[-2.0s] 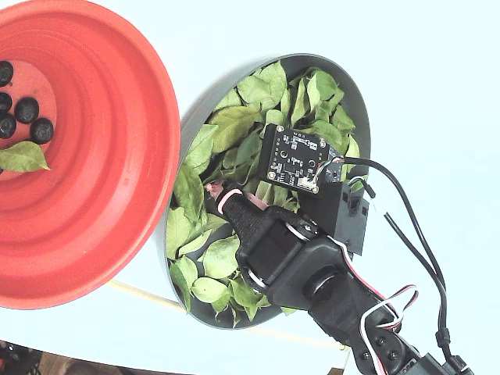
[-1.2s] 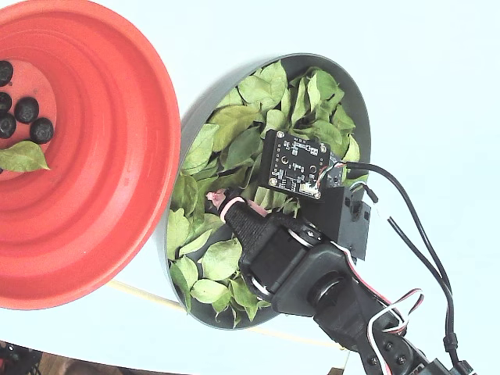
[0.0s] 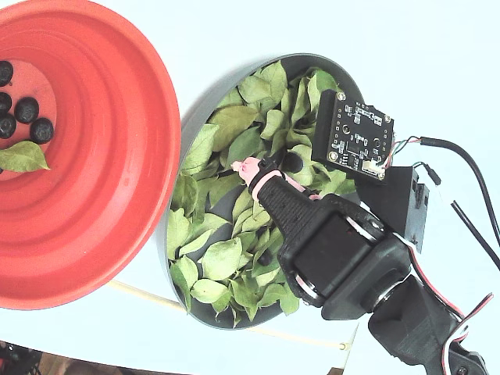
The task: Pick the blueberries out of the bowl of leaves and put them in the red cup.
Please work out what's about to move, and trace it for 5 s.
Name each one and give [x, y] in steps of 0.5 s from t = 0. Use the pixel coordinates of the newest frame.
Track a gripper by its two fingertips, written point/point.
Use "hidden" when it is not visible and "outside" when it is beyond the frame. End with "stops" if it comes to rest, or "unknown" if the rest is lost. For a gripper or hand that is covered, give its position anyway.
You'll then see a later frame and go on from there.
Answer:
gripper: [267, 172]/[262, 169] [276, 159]/[271, 155] [275, 147]/[269, 143] [233, 144]/[225, 140] [189, 173]/[179, 170] [201, 183]/[175, 176] [251, 186]/[235, 179] [282, 193]/[270, 187] [302, 195]/[291, 188] [298, 201]/[288, 195] [304, 189]/[295, 183]

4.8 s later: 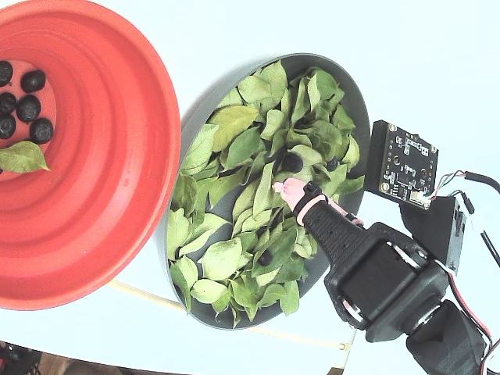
gripper: [306, 193]/[296, 187] [306, 186]/[297, 180] [310, 183]/[301, 177] [312, 183]/[303, 177] [309, 179]/[299, 172] [304, 172]/[293, 162] [303, 167]/[292, 158] [299, 164]/[289, 156] [299, 163]/[292, 156] [293, 167]/[287, 162] [295, 166]/[289, 161]

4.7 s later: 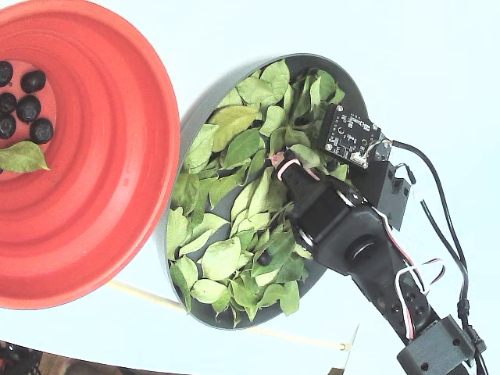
gripper: [293, 167]/[287, 163] [297, 167]/[291, 162] [304, 165]/[298, 160] [308, 166]/[302, 161] [306, 162]/[300, 157] [300, 156]/[293, 151] [284, 150]/[276, 145] [265, 139]/[256, 133] [236, 154]/[225, 148] [207, 175]/[195, 170] [194, 188]/[168, 178]

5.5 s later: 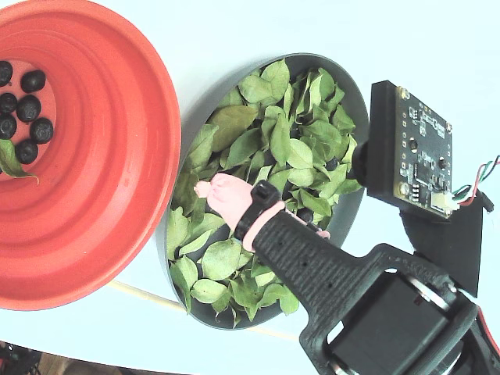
gripper: [244, 194]/[227, 184] [286, 190]/[274, 181] [306, 199]/[296, 192] [322, 216]/[313, 209] [325, 228]/[317, 221] [328, 236]/[320, 230] [330, 250]/[322, 244] [320, 265]/[313, 260] [304, 276]/[296, 272] [288, 277]/[280, 273] [282, 273]/[274, 269]

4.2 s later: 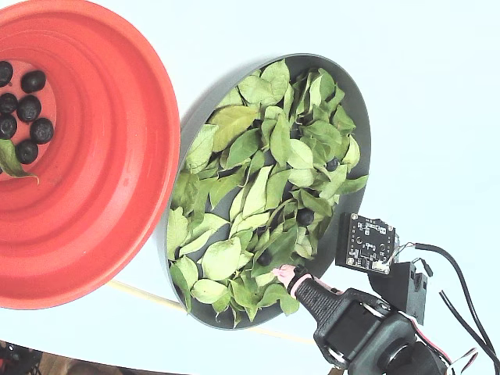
gripper: [298, 276]/[290, 272] [283, 280]/[275, 276] [282, 271]/[273, 267] [277, 270]/[269, 266] [274, 263]/[266, 259] [273, 259]/[263, 255] [265, 259]/[255, 254] [262, 257]/[256, 253] [262, 256]/[257, 253] [279, 246]/[275, 244] [286, 240]/[282, 238]

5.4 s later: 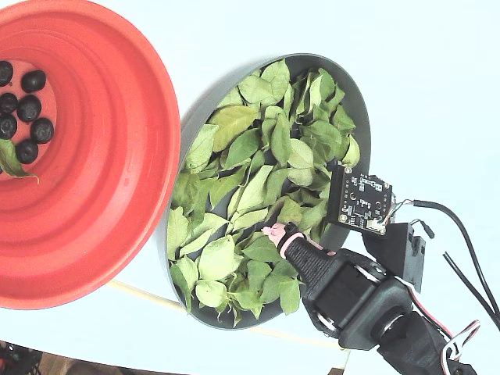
gripper: [290, 235]/[286, 232] [290, 232]/[286, 229] [292, 227]/[287, 224] [293, 235]/[287, 232] [281, 238]/[274, 235] [260, 238]/[251, 234] [233, 238]/[222, 235] [238, 216]/[226, 212] [234, 212]/[222, 208] [233, 202]/[221, 198] [229, 202]/[217, 198]

